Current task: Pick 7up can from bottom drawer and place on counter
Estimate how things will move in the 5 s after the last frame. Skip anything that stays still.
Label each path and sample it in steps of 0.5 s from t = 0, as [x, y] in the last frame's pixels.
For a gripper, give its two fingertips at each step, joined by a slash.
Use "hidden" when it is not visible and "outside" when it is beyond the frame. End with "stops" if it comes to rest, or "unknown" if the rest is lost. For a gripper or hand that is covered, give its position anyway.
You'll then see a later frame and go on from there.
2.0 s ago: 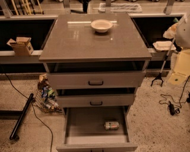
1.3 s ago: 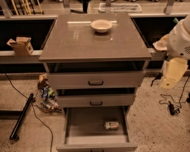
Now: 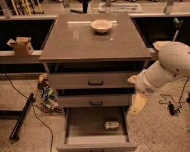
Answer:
robot gripper: [128, 80]/[130, 115] [126, 85]/[130, 119] [124, 92]/[128, 123] [121, 99]/[124, 128] [119, 106]/[121, 133] [119, 107]/[121, 133] [119, 107]/[121, 133] [118, 111]/[118, 135] [117, 112]/[116, 136] [114, 113]/[114, 135] [112, 114]/[111, 136]

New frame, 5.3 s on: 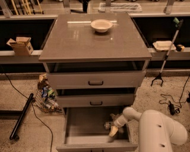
silver and green 7up can: [112, 125] [112, 126] [113, 126] [115, 126] [117, 124] [118, 123] [121, 122] [124, 120] [126, 118] [129, 116] [134, 114]
robot gripper: [111, 115]/[110, 136] [110, 118]/[109, 132] [111, 120]/[110, 131] [113, 120]/[113, 130] [115, 118]/[115, 128] [117, 117]/[116, 127] [119, 116]/[118, 126] [122, 114]/[122, 125] [123, 112]/[124, 123] [125, 110]/[126, 121] [130, 107]/[132, 120]

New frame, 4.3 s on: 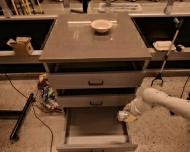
silver and green 7up can: [127, 116] [133, 115] [138, 111] [140, 108] [144, 100] [149, 89] [152, 80] [144, 74] [136, 66] [131, 59] [126, 50]
robot gripper: [124, 110]/[125, 121] [128, 108]/[130, 120] [133, 104]/[136, 117] [134, 101]/[137, 114] [137, 92]/[141, 106] [142, 82]/[146, 96] [144, 72]/[149, 87] [137, 66]/[141, 81] [129, 57]/[133, 72] [124, 51]/[128, 65] [121, 42]/[122, 56]

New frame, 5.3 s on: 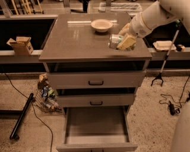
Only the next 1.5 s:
silver and green 7up can: [122, 43] [119, 38] [117, 37] [115, 38]
robot gripper: [118, 35]/[117, 48] [117, 31]/[114, 42] [116, 30]/[111, 40] [114, 31]/[109, 40]

